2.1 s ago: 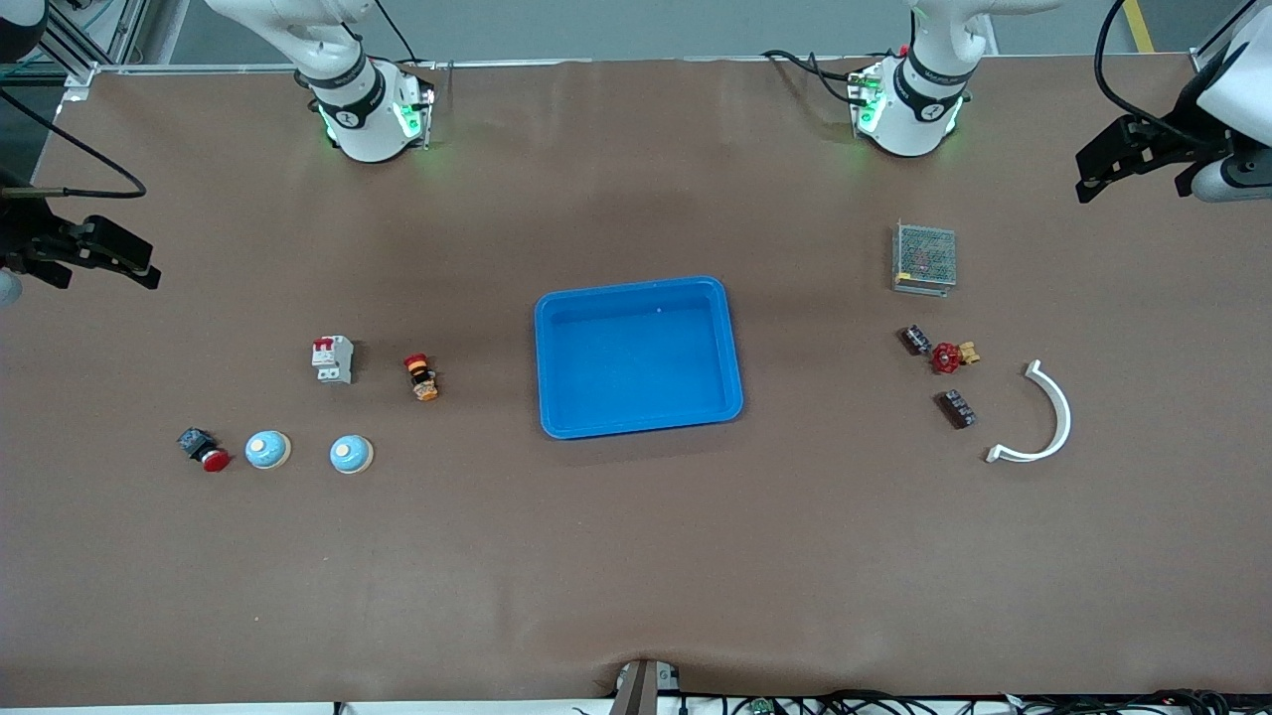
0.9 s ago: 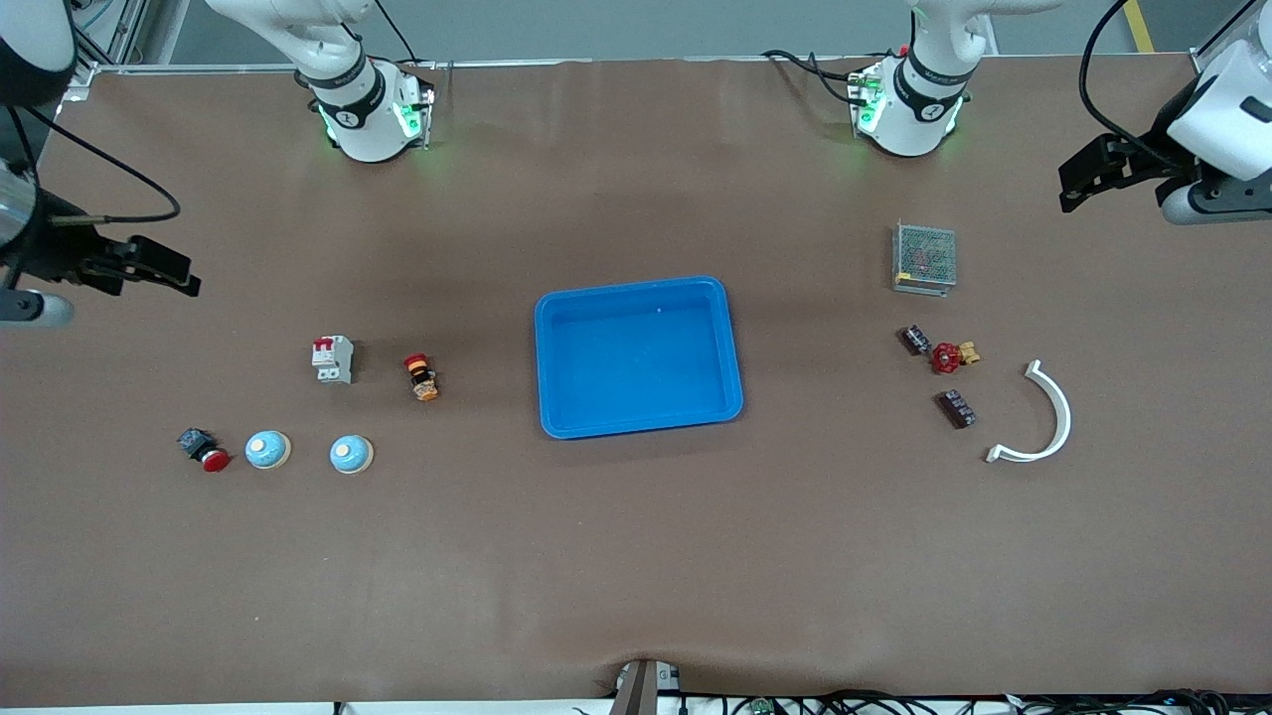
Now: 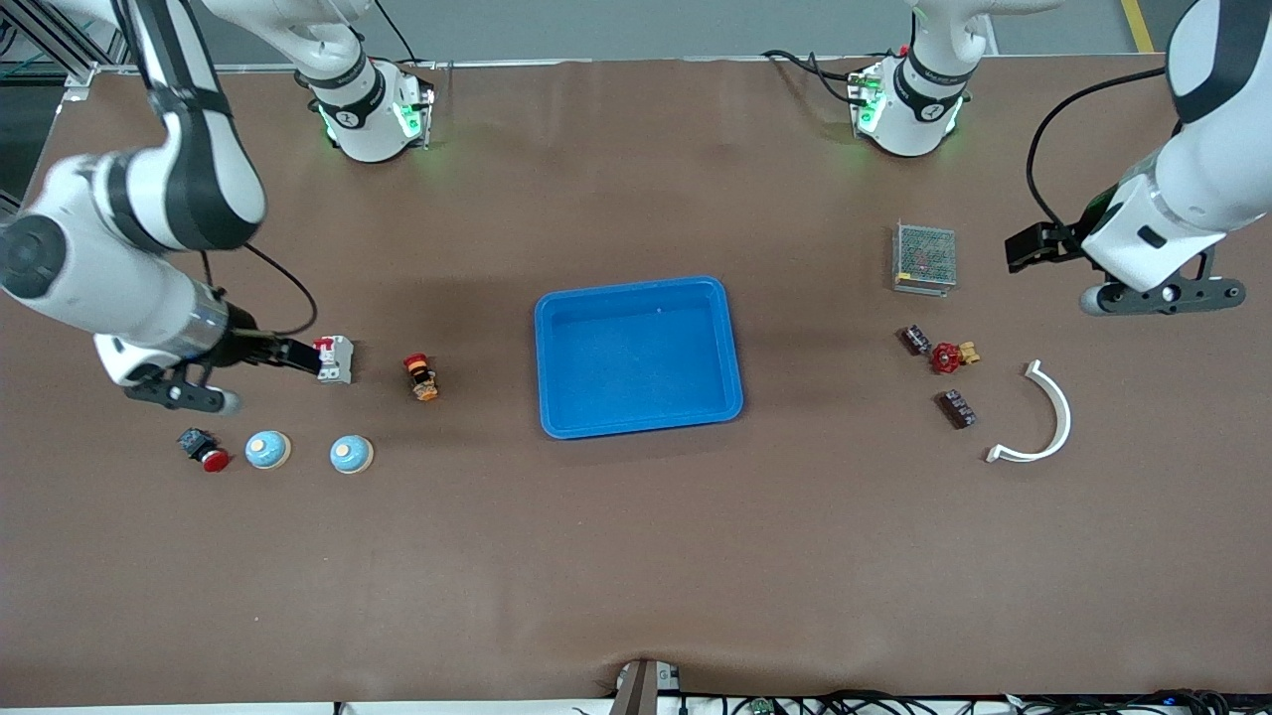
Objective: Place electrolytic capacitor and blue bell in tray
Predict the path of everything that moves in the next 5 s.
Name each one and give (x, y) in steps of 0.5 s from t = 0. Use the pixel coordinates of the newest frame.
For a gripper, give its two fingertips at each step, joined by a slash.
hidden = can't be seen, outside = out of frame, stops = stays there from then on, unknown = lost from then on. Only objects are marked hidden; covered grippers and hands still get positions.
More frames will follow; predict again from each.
blue bell: (350, 455) (350, 455) (350, 455) (359, 454) (389, 449) (420, 445) (473, 429) (556, 397) (582, 389) stops
black electrolytic capacitor: (916, 340) (916, 340) (916, 340) (916, 340) (916, 340) (916, 340) (900, 343) (861, 350) (771, 336) (719, 337) hidden
robot's left gripper: (1012, 267)/(1088, 264) (969, 314)/(1033, 301) (933, 327)/(978, 308) (912, 339)/(945, 320) (901, 349)/(930, 329) (899, 347)/(922, 331) (896, 350)/(909, 339) (850, 356)/(863, 342) (767, 342)/(779, 328) (714, 342)/(724, 327) (692, 330)/(702, 316)
robot's right gripper: (261, 360)/(318, 369) (313, 403)/(365, 411) (312, 428)/(363, 436) (310, 443)/(360, 452) (321, 448)/(367, 458) (392, 435)/(425, 446) (463, 415)/(497, 430) (543, 381)/(575, 396) (574, 372)/(605, 386) (564, 368)/(606, 389) (533, 370)/(583, 390)

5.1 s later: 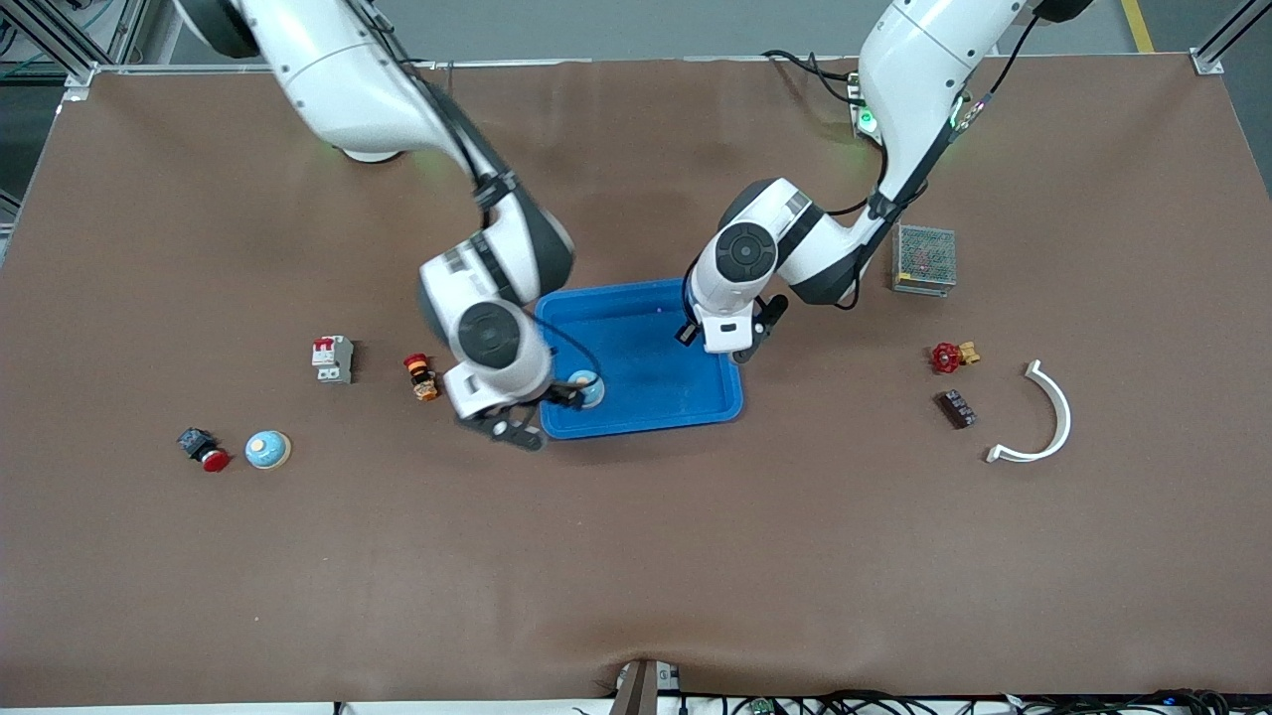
blue bell: (266, 449) hidden hidden hidden (266, 449) (268, 449) (288, 433) (378, 403) (492, 362) (558, 337) (577, 334)
robot's left gripper: (690, 330)/(701, 315) (684, 328)/(695, 314) (677, 338)/(698, 307) (683, 357)/(711, 313) (756, 376)/(789, 329) (849, 386)/(889, 341) (916, 397)/(960, 355) (931, 414)/(970, 372) (941, 426)/(976, 388) (939, 427)/(971, 397) (939, 423)/(968, 397)
robot's right gripper: (517, 381)/(568, 399) (372, 446)/(430, 458) (302, 467)/(358, 472) (232, 461)/(287, 459) (227, 456)/(282, 451) (242, 455)/(281, 452) (262, 437)/(297, 436) (344, 406)/(380, 409) (480, 355)/(517, 356) (542, 331)/(577, 334) (555, 334)/(589, 338)

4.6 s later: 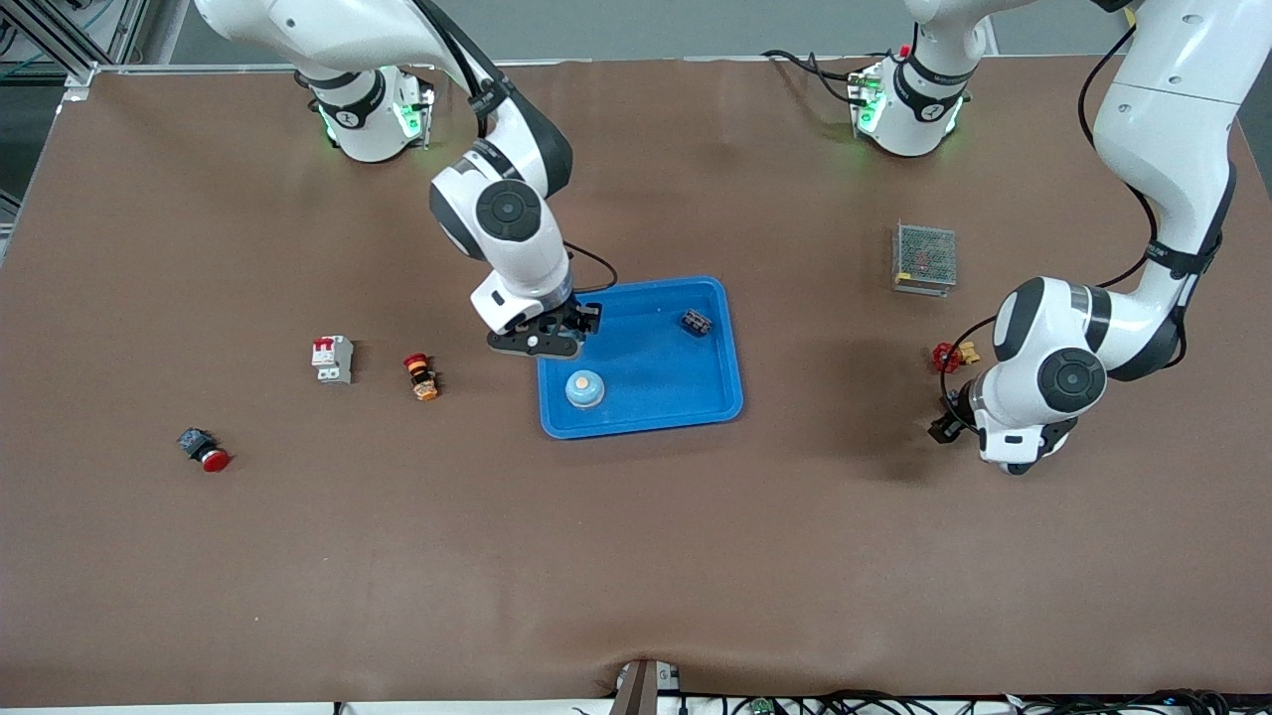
black electrolytic capacitor: (956, 409) (956, 409) (956, 409) (949, 411) (938, 414) (924, 415) (898, 414) (859, 411) (798, 403) (762, 392) (730, 381)
robot's left gripper: (938, 427)/(970, 397) (940, 423)/(968, 397) (942, 419)/(956, 406) (939, 419)/(952, 406) (926, 422)/(940, 409) (912, 424)/(925, 410) (890, 423)/(902, 408) (849, 422)/(860, 406) (789, 413)/(798, 396) (751, 407)/(760, 390) (719, 397)/(728, 379)
robot's right gripper: (545, 331)/(580, 335) (556, 334)/(590, 338) (564, 334)/(597, 338) (567, 334)/(600, 340) (563, 329)/(611, 340) (516, 345)/(571, 356) (386, 396)/(446, 399) (267, 394)/(336, 391) (142, 340)/(220, 338) (80, 290)/(164, 292) (64, 253)/(147, 256)

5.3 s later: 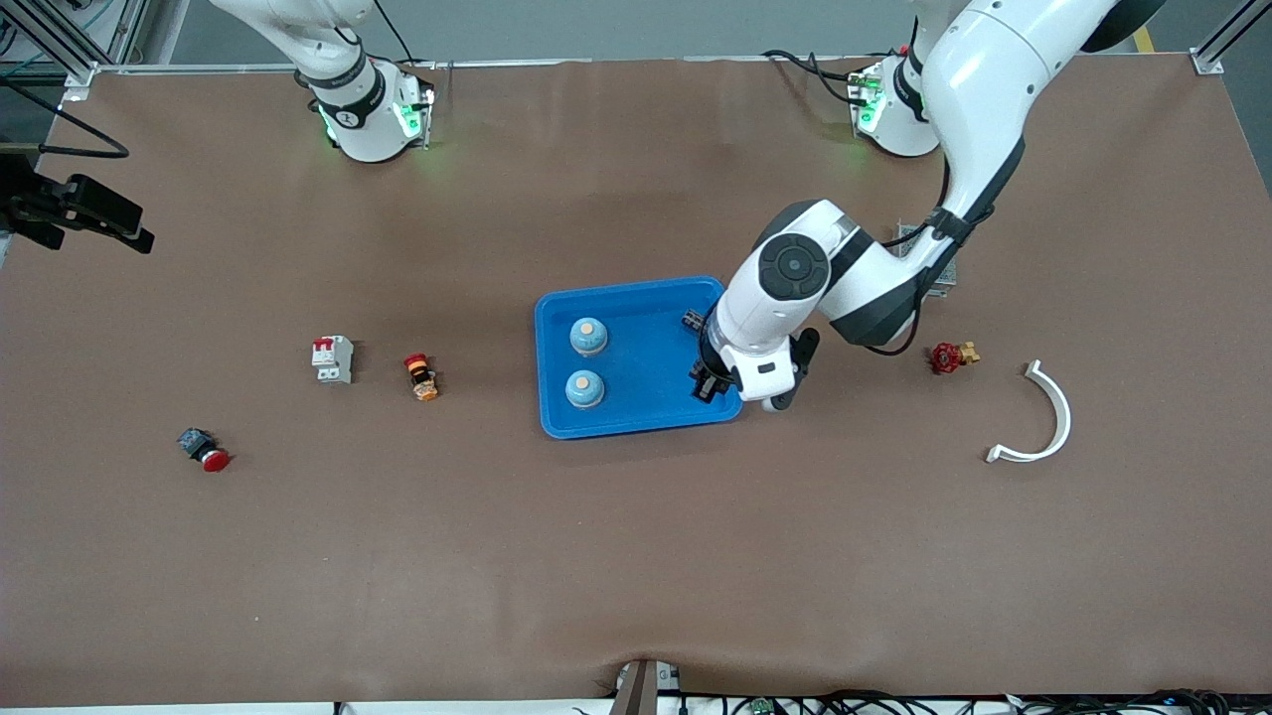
black electrolytic capacitor: (712, 375) hidden hidden hidden hidden hidden hidden hidden (702, 352) stops
robot's left gripper: (701, 389)/(710, 371) (678, 375)/(687, 358) (691, 373)/(699, 356) (684, 359)/(692, 342) (688, 360)/(696, 343) (691, 364)/(698, 346) (682, 387)/(701, 341) (691, 406)/(709, 356) (722, 407)/(749, 355) (777, 392)/(818, 346) (843, 384)/(896, 344)
robot's right gripper: (65, 242)/(148, 245) (60, 247)/(143, 251) (69, 251)/(152, 253) (66, 256)/(149, 258) (45, 255)/(128, 260) (26, 248)/(110, 258) (14, 249)/(99, 261) (14, 255)/(92, 276) (15, 257)/(97, 273) (12, 260)/(98, 269) (15, 258)/(102, 263)

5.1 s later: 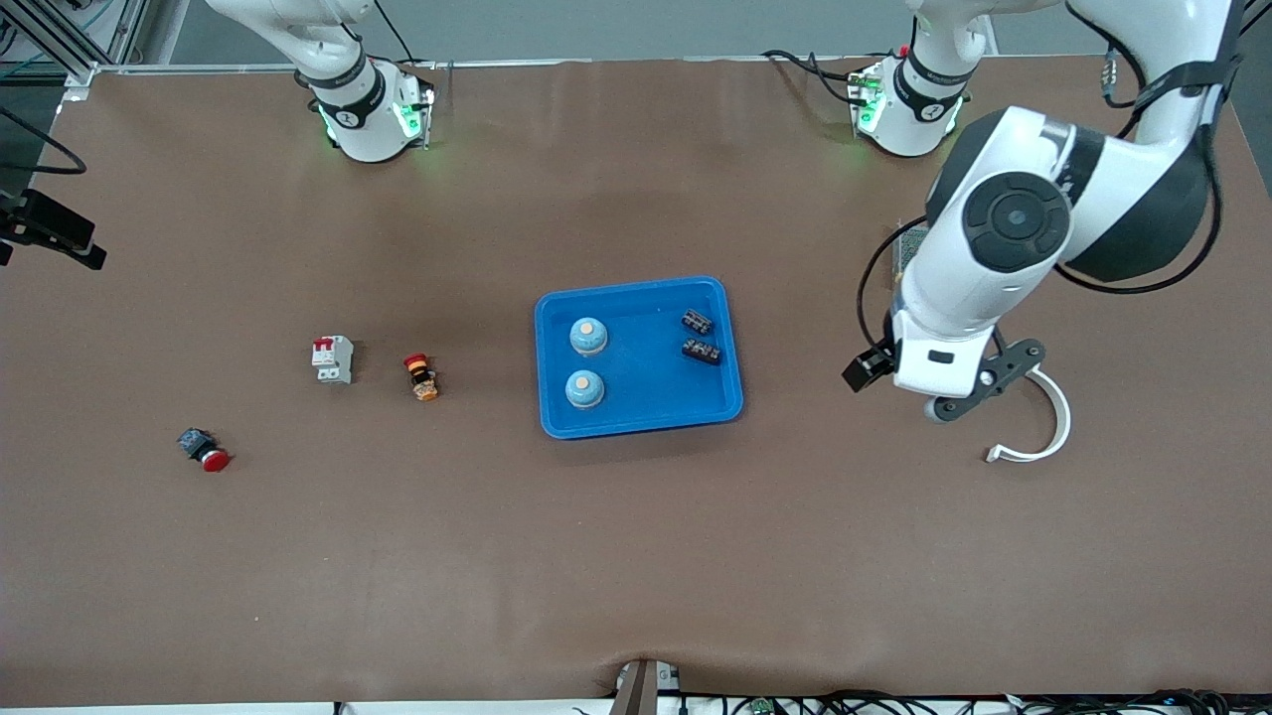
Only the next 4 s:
robot's left gripper: (862, 380)/(919, 341) (909, 368)/(974, 335) (956, 337)/(1029, 311) (1010, 289)/(1093, 271) (1046, 252)/(1134, 241) (1049, 232)/(1136, 223) (1075, 224)/(1159, 214) (1085, 224)/(1168, 215) (1084, 222)/(1169, 216)

